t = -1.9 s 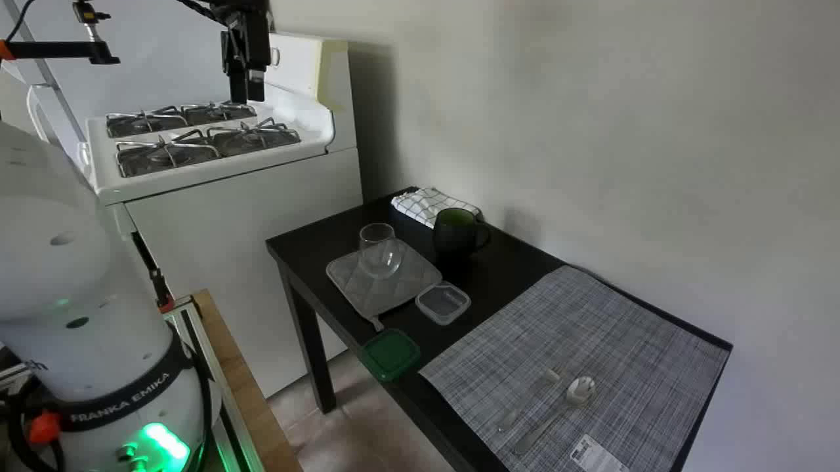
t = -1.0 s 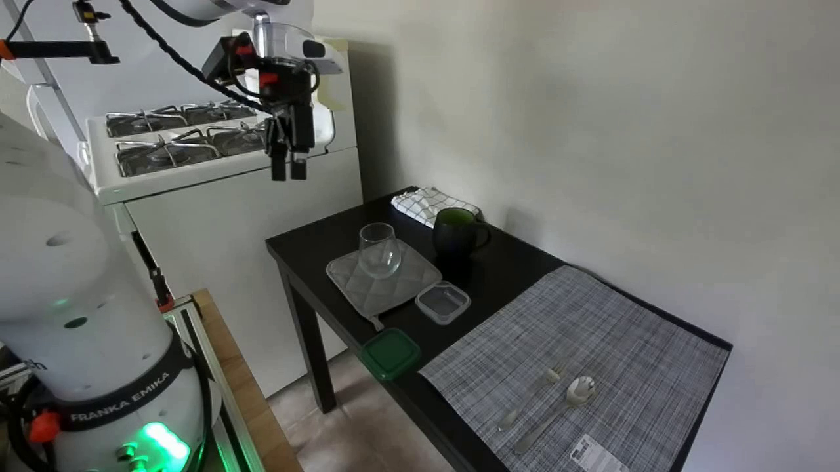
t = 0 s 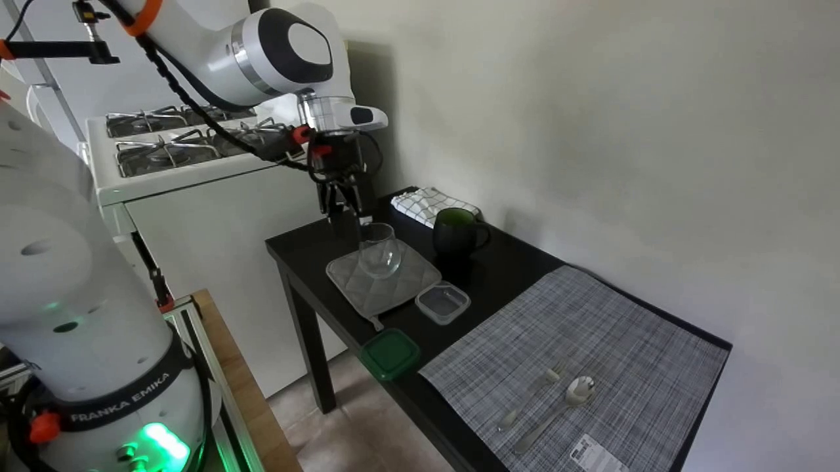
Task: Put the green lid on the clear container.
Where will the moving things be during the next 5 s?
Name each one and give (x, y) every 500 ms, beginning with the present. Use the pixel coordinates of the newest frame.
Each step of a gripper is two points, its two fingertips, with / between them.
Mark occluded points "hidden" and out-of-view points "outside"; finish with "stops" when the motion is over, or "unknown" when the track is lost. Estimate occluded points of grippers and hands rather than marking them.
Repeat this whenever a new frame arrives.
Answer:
green plastic lid: (390, 354) (390, 354) (390, 354) (390, 354) (390, 354) (390, 354) (390, 354) (390, 356) (391, 358) (398, 365) (402, 371)
gripper: (367, 239)/(342, 238) (368, 239)/(343, 238) (366, 280)/(344, 274) (382, 306)/(359, 293) (404, 314)/(377, 298) (407, 346)/(379, 327) (409, 358)/(382, 336) (410, 362)/(384, 338) (408, 366)/(383, 341) (409, 365)/(389, 345) (403, 360)/(397, 354)

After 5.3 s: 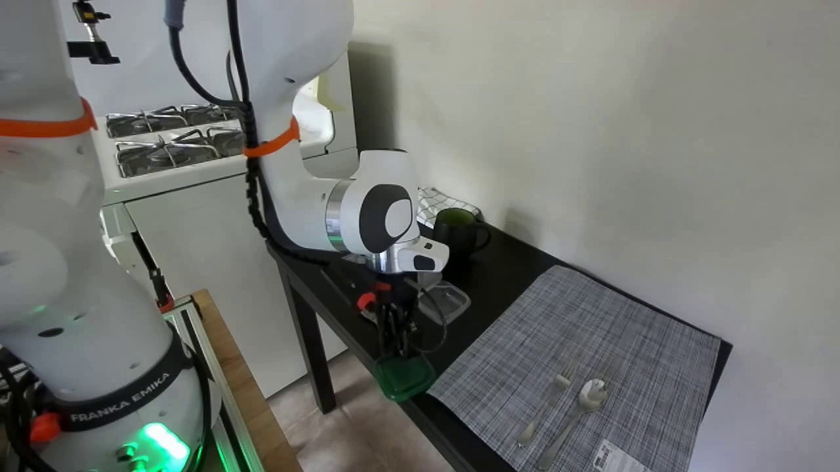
green plastic lid: (404, 374) (405, 372) (405, 370) (406, 368) (406, 368) (406, 368) (405, 367) (403, 365) (398, 361) (392, 357) (385, 357)
gripper: (401, 358)/(400, 357) (402, 355)/(402, 355) (409, 331)/(409, 330) (401, 341)/(386, 331) (422, 347)/(392, 329) (441, 372)/(406, 348) (439, 382)/(404, 353) (432, 378)/(399, 346) (431, 377)/(403, 350) (422, 367)/(414, 358) (410, 365)/(408, 363)

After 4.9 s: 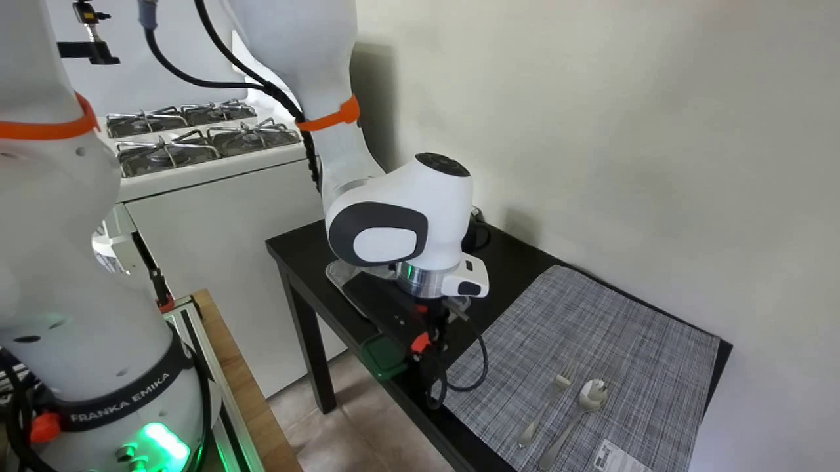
green plastic lid: (388, 354) (380, 361) (385, 356) (399, 334) (421, 298) (416, 290) (425, 289) (437, 290) (445, 292) stops
gripper: (413, 363)/(411, 361) (408, 371)/(406, 369) (411, 368)/(409, 366) (425, 346)/(423, 344) (450, 302)/(447, 301) (443, 290)/(440, 289) (451, 291)/(449, 290) (467, 290)/(465, 289) (467, 294)/(465, 293) stops

